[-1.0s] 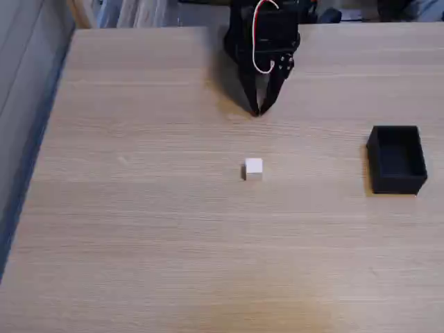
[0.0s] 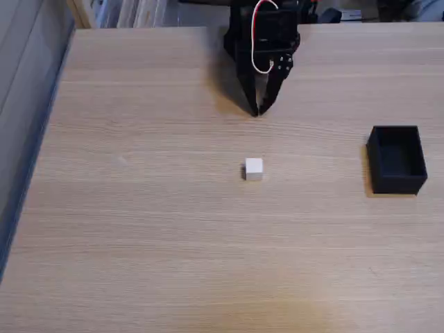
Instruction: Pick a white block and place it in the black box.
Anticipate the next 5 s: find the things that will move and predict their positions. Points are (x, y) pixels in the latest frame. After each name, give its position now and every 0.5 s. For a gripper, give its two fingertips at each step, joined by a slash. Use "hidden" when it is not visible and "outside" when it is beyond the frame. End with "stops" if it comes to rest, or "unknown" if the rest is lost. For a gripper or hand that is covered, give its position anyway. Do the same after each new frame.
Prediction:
white block: (254, 169) (254, 169) (254, 169) (254, 169) (254, 169) (253, 169) (259, 160) (312, 135) (364, 138) (416, 141) (405, 157)
gripper: (260, 113)/(260, 113) (258, 114)/(258, 114) (255, 102)/(276, 101) (252, 133)/(278, 131) (246, 163)/(274, 162) (242, 175)/(271, 175) (245, 169)/(256, 168) (313, 137)/(324, 134) (382, 142)/(394, 136) (412, 151)/(427, 144) (373, 145)/(375, 144)

